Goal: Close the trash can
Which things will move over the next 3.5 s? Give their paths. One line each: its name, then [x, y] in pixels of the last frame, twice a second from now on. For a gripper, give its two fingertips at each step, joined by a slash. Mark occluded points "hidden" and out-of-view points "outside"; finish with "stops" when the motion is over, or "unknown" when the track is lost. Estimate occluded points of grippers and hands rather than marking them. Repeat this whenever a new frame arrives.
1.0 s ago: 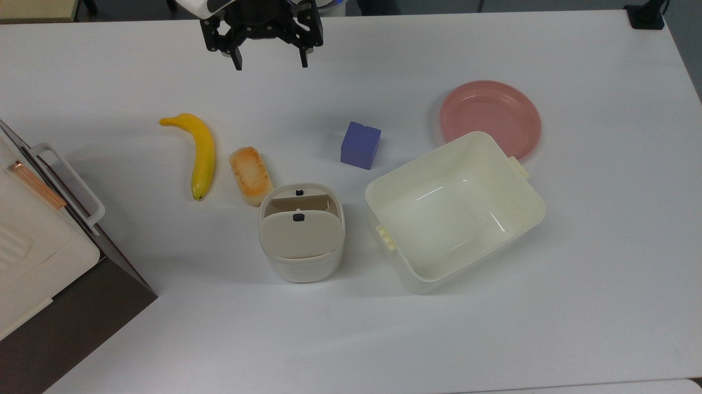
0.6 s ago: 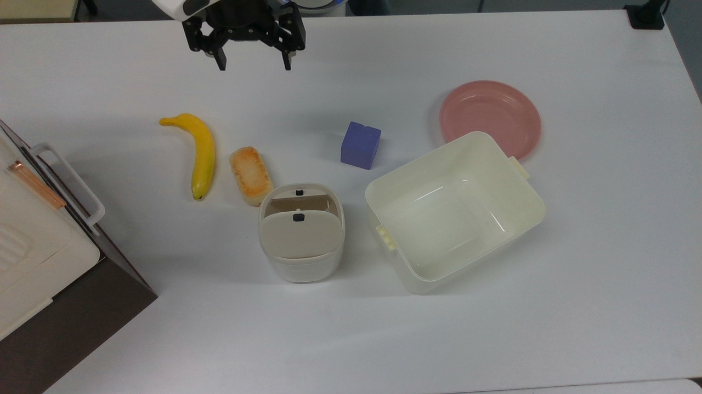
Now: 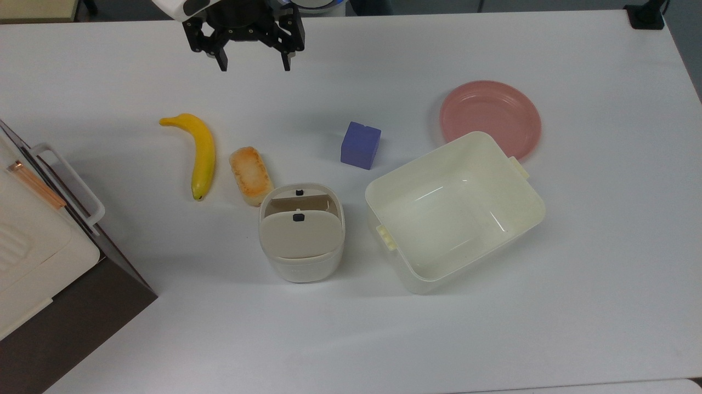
gripper: [228, 68]/[286, 67] [245, 81]/[268, 81] [264, 127]/[264, 127] [293, 192]/[293, 192] [298, 225]/[299, 225] [300, 200]/[300, 200] [303, 203]/[304, 203] [296, 194]/[299, 194]

